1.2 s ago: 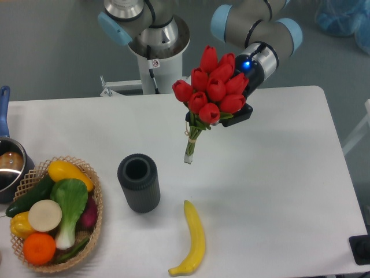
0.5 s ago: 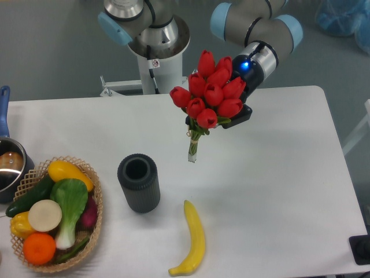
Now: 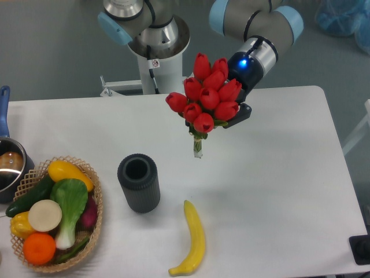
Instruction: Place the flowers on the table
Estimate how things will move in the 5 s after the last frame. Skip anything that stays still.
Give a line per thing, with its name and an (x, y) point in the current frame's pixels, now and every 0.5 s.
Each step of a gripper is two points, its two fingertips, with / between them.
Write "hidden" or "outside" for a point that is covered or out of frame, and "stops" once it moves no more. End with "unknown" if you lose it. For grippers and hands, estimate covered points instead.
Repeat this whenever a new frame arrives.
red tulip bouquet: (204, 102) (212, 110) (230, 119) (246, 135) (244, 159) (244, 178) (250, 188) (254, 196) (254, 200) (250, 202) (248, 203)
gripper: (201, 134)/(187, 124) (204, 138)/(191, 130) (242, 133)/(229, 129) (267, 138)/(254, 134) (252, 162)/(240, 158) (253, 176)/(242, 171) (261, 188)/(248, 181) (262, 190)/(249, 183) (262, 193)/(249, 186) (262, 195)/(245, 187) (266, 196)/(243, 185)

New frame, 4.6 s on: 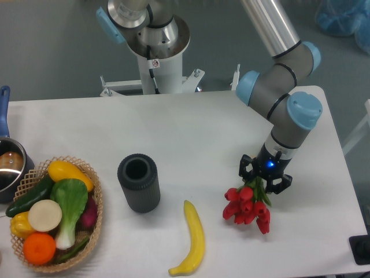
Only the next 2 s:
gripper: (262, 195)/(245, 187) (266, 196)/(243, 185) (283, 195)/(251, 180) (274, 196)/(238, 180) (252, 176)/(221, 157)

